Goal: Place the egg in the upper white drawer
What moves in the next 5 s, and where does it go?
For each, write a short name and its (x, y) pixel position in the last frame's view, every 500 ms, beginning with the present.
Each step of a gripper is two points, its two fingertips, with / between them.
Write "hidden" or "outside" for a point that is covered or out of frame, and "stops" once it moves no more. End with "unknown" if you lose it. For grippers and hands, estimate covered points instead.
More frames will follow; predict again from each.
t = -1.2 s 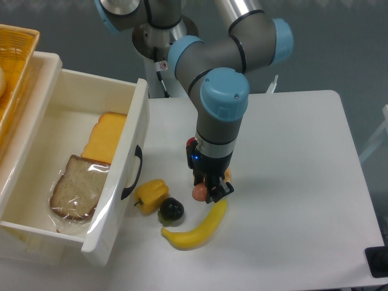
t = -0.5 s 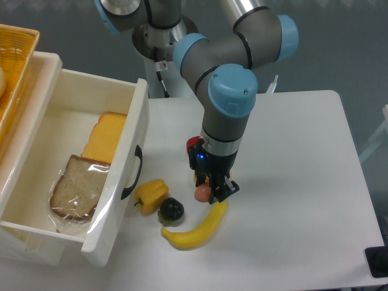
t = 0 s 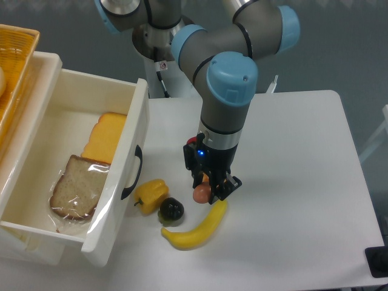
brown egg: (202, 193) (188, 194) (163, 179) (128, 161) (96, 149) (85, 144) (85, 142) (83, 143) stops
gripper: (211, 194)/(207, 190) (195, 199)/(191, 195) (174, 183)/(169, 179) (136, 164)/(132, 160) (104, 153)/(101, 148) (96, 150)/(94, 145) (102, 143)/(101, 138) (96, 146)/(95, 140) (94, 148)/(93, 142) stops

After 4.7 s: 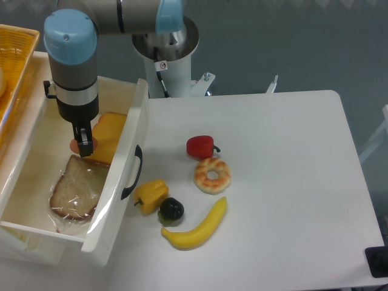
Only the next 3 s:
brown egg: (84, 145) (84, 146) (86, 147) (98, 143) (103, 133) (108, 122) (113, 116)
gripper: (95, 149)/(94, 141) (97, 151)/(96, 140) (97, 153)/(95, 138) (98, 154)/(95, 136) (97, 154)/(93, 132) (106, 142)/(99, 120) (136, 128)/(115, 104)

